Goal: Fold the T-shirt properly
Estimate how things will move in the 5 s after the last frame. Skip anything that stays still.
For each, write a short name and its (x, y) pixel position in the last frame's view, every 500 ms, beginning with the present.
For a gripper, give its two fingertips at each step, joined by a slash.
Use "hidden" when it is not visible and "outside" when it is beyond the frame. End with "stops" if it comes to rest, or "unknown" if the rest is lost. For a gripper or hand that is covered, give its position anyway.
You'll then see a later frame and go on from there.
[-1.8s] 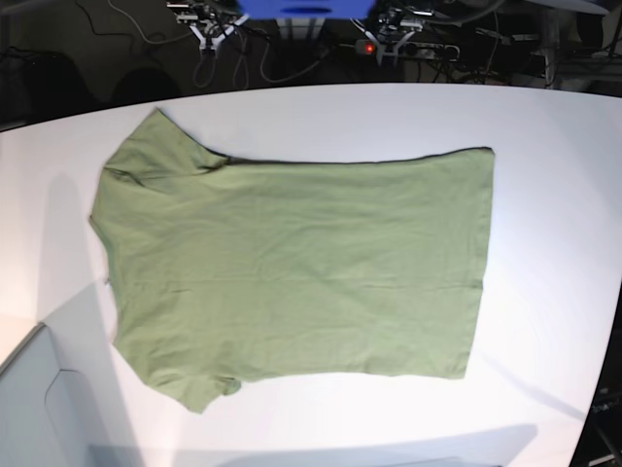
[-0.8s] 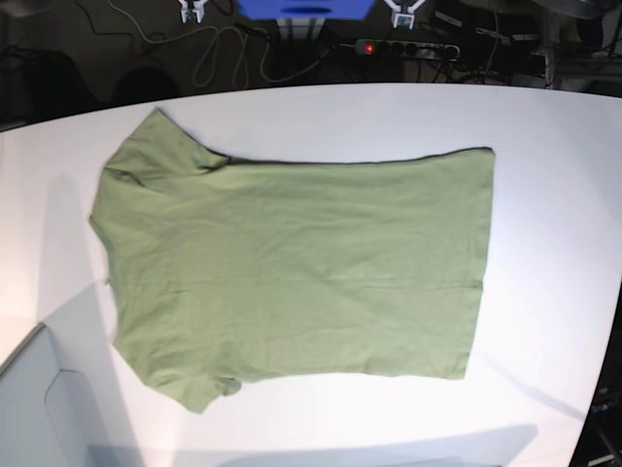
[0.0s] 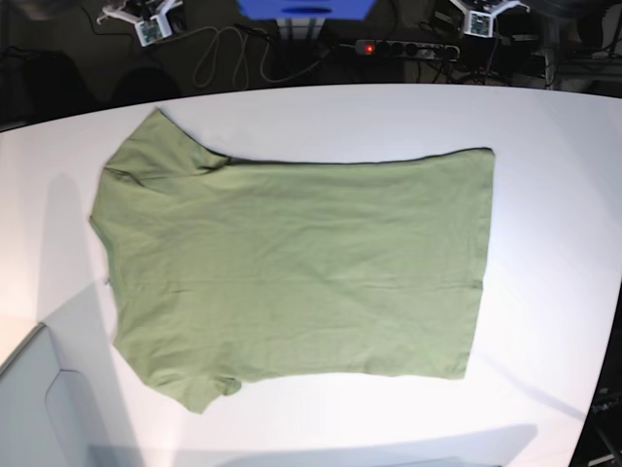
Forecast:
green T-shirt: (286, 265) (286, 265) (286, 265) (286, 265) (286, 264) (288, 261) (288, 254) (288, 246) (288, 238) (293, 233) (298, 244)
robot's left gripper: (472, 34)/(472, 34) (495, 83)/(487, 82) (534, 128)/(510, 131) (508, 153)/(487, 157) (510, 143)/(488, 147) (498, 146)/(496, 146) (498, 143)/(496, 144) (498, 143)/(496, 144) (499, 130)/(497, 130) (520, 119)/(518, 119) (526, 162)/(524, 162)
robot's right gripper: (169, 36)/(168, 36) (156, 81)/(151, 83) (174, 96)/(135, 110) (189, 105)/(150, 120) (187, 105)/(149, 121) (180, 123)/(141, 137) (176, 120)/(141, 131) (153, 128)/(152, 128) (119, 136)/(118, 137) (119, 144)/(117, 145) (136, 192)/(134, 192)

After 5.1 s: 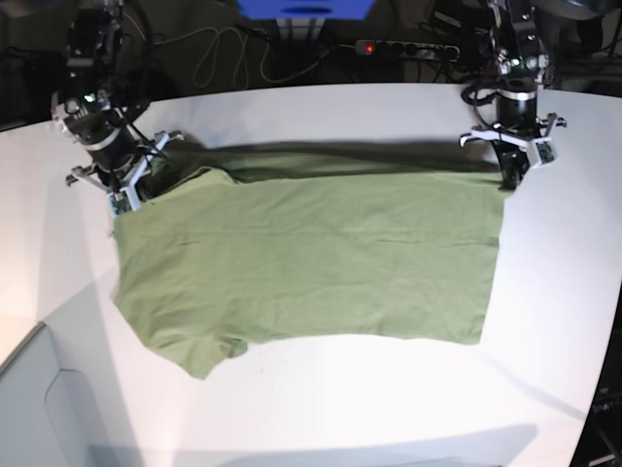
green T-shirt: (299, 247) (301, 255) (303, 257) (305, 258) (305, 259) (305, 260) (305, 260) (305, 259) (305, 257) (304, 256) (304, 249)
robot's left gripper: (527, 172)/(525, 173) (527, 194)/(525, 194) (528, 207)/(527, 207) (529, 217)/(528, 218) (530, 219)/(528, 220) (528, 217)/(517, 221) (545, 199)/(524, 209) (541, 191)/(521, 201) (530, 195)/(525, 198) (524, 191)/(522, 192) (537, 215)/(536, 216)
robot's right gripper: (139, 201)/(138, 202) (139, 219)/(137, 220) (160, 230)/(158, 230) (158, 240)/(157, 240) (165, 234)/(163, 235) (165, 237)/(163, 237) (170, 226)/(138, 235) (151, 198)/(119, 204) (128, 188)/(98, 191) (116, 180)/(112, 180) (102, 216)/(101, 216)

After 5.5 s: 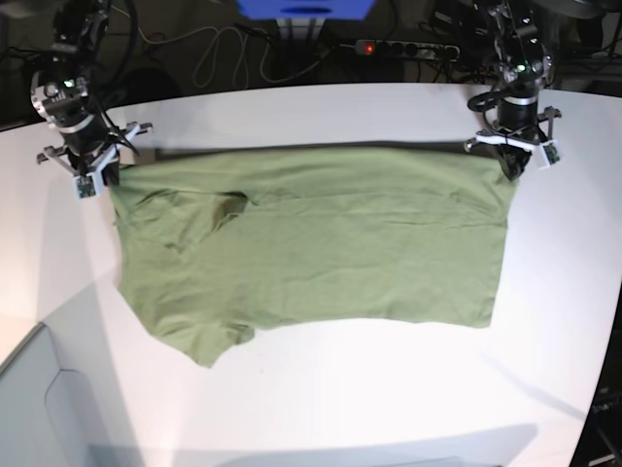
green T-shirt: (303, 240) (306, 200) (306, 189) stops
robot's left gripper: (530, 174)/(528, 175) (543, 119)/(541, 120) (535, 105)/(533, 106) (557, 99)/(540, 109) (593, 184)/(575, 196) (556, 266)/(539, 277) (536, 272)/(518, 281) (521, 271)/(502, 279) (524, 271)/(506, 278) (519, 274)/(512, 277) (516, 274)/(515, 274)
robot's right gripper: (105, 188)/(103, 188) (102, 147)/(100, 148) (103, 134)/(101, 134) (107, 144)/(71, 151) (117, 163)/(80, 170) (114, 172)/(77, 176) (115, 180)/(77, 184) (112, 180)/(74, 184) (111, 180)/(73, 185) (104, 209)/(66, 213) (138, 286)/(102, 292)

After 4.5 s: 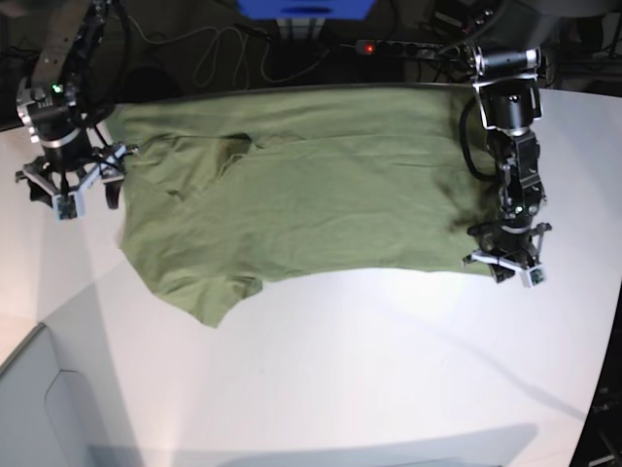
green T-shirt: (305, 188) (305, 188) (305, 188) (305, 188) (305, 188) (306, 184) (307, 179) (307, 162) (307, 159) stops
robot's left gripper: (519, 274)/(512, 277) (516, 274)/(515, 274) (515, 271)/(514, 272) (515, 268)/(514, 269) (515, 264)/(514, 265) (519, 266)/(518, 267) (532, 257)/(531, 257) (531, 233)/(529, 234) (527, 220)/(526, 220) (521, 209)/(519, 209) (519, 202)/(518, 202)
robot's right gripper: (104, 209)/(66, 213) (138, 286)/(102, 292) (191, 324)/(159, 330) (215, 307)/(188, 315) (199, 318)/(197, 318) (174, 318)/(173, 318) (179, 282)/(178, 282) (169, 253)/(167, 253) (160, 232)/(158, 233) (155, 219)/(154, 219) (156, 215)/(154, 215)

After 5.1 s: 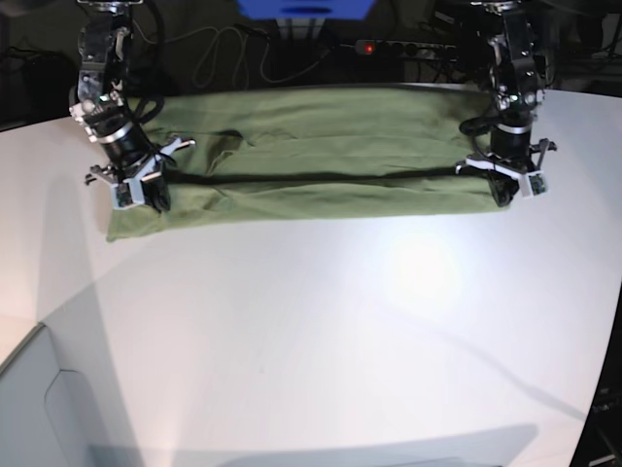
robot's left gripper: (519, 202)/(518, 202) (518, 197)/(517, 197) (525, 187)/(509, 191) (529, 190)/(512, 193) (534, 202)/(508, 208) (528, 195)/(504, 202) (518, 201)/(517, 201) (523, 207)/(522, 207) (522, 203)/(521, 204) (522, 199)/(520, 199) (534, 191)/(533, 192)
robot's right gripper: (156, 213)/(154, 214) (168, 210)/(143, 216) (167, 213)/(142, 219) (166, 220)/(139, 227) (166, 217)/(139, 224) (166, 215)/(140, 223) (164, 215)/(137, 222) (150, 225)/(123, 230) (161, 223)/(134, 230) (167, 216)/(141, 223) (153, 212)/(152, 212)

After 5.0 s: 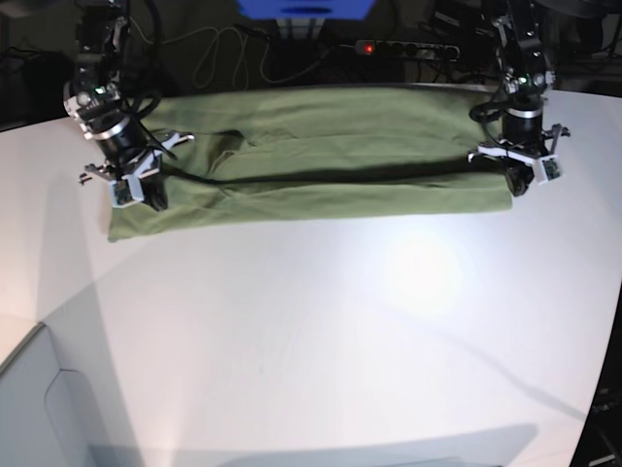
robot's left gripper: (534, 191)/(533, 192) (535, 184)/(534, 184) (534, 174)/(533, 175) (530, 161)/(529, 161) stops
robot's right gripper: (153, 212)/(152, 212) (154, 197)/(153, 197) (156, 182)/(155, 182) (156, 175)/(156, 176) (157, 174)/(156, 174) (154, 174)/(153, 175) (169, 164)/(135, 177) (143, 211)/(142, 211) (168, 163)/(167, 163) (142, 168)/(141, 169) (206, 184)/(205, 185)

